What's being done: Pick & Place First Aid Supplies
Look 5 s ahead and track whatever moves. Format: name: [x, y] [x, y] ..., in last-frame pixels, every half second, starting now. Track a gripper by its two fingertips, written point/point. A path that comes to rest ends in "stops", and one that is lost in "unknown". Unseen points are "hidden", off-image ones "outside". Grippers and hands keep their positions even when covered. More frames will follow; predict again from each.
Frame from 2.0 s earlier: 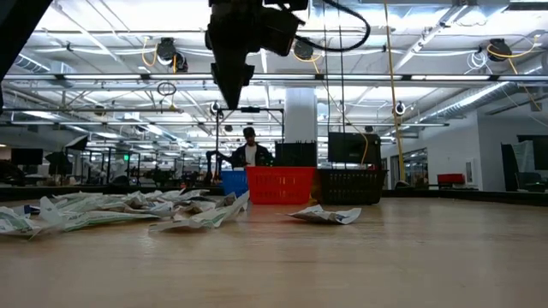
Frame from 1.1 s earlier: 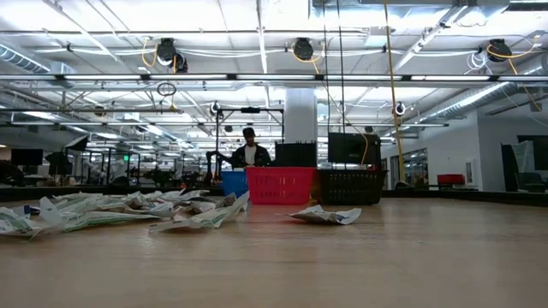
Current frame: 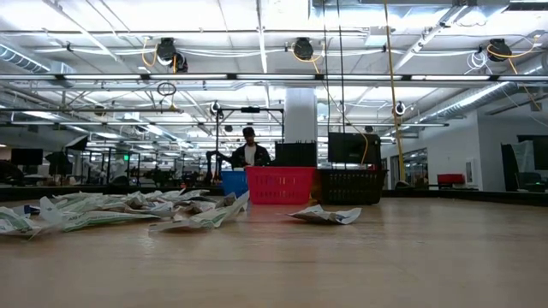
small white first aid packet: hidden hidden [232, 68] [228, 119] [242, 139] [239, 172] stops
robot's left gripper: outside outside [235, 67]/[235, 67] [230, 128]/[230, 128] [245, 137]/[245, 137] [246, 170]/[246, 170] [249, 147]/[255, 145] [252, 52]/[250, 37] outside outside outside

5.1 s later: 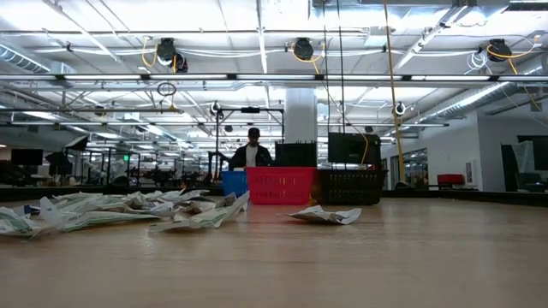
robot's left gripper: outside outside outside outside outside outside outside outside outside outside [213, 44]/[213, 43]

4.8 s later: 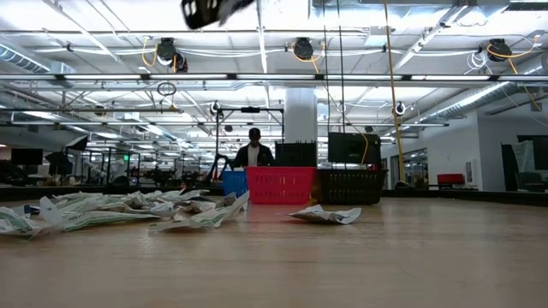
small white first aid packet: [235, 5] [220, 54] [205, 102] [216, 135] [233, 158] [242, 170] [241, 174] hidden hidden hidden hidden
robot's left gripper: [238, 7]/[238, 7] [211, 63]/[211, 63] [210, 107]/[210, 107] [211, 133]/[211, 133] [237, 156]/[237, 156] [252, 165]/[252, 165] [250, 165]/[257, 161] [243, 146]/[247, 141] [252, 125]/[252, 115] [213, 91]/[197, 70] [100, 40]/outside

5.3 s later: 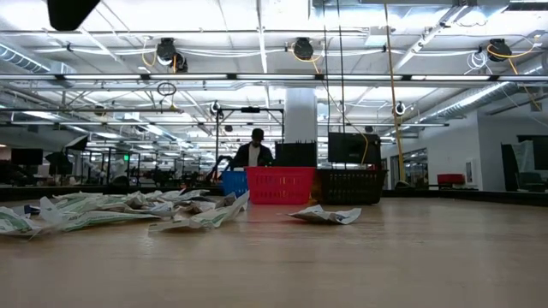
robot's left gripper: [65, 28]/outside [66, 28]/outside [69, 29]/outside [69, 29]/outside [67, 28]/outside [78, 33]/outside [79, 33]/outside [81, 32]/outside [96, 38]/outside stops

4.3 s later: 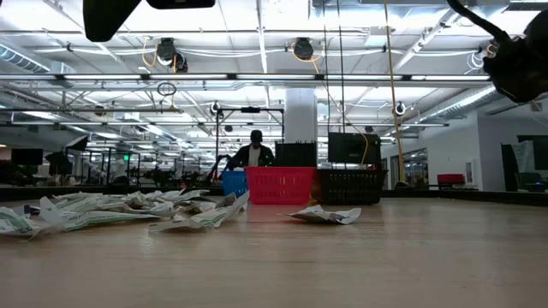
small white first aid packet: hidden hidden hidden [462, 47] hidden hidden hidden hidden hidden hidden [184, 100]
robot's left gripper: [95, 37]/outside [93, 38]/outside [100, 41]/outside [139, 58]/[102, 17] outside outside outside outside outside [243, 38]/[243, 38] [184, 94]/[184, 94]
robot's right gripper: outside outside outside [449, 49]/[449, 49] outside outside outside outside outside outside outside

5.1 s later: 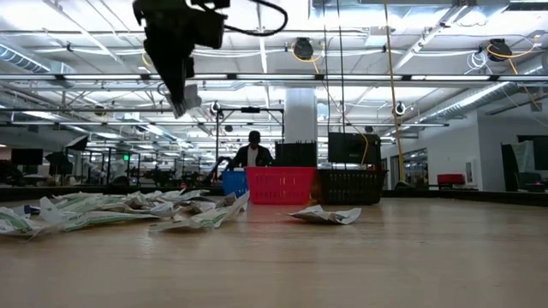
small white first aid packet: [184, 100] [188, 129] [202, 153] [244, 161] [243, 174] hidden hidden hidden hidden hidden hidden
robot's left gripper: [180, 103]/[180, 103] [182, 151]/[182, 151] [206, 149]/[206, 149] [243, 163]/[243, 163] [242, 175]/[246, 174] [232, 147]/[245, 143] [221, 95]/[232, 85] [221, 63]/[227, 48] [222, 123]/[231, 116] [226, 188]/[232, 188] [221, 210]/[222, 212]

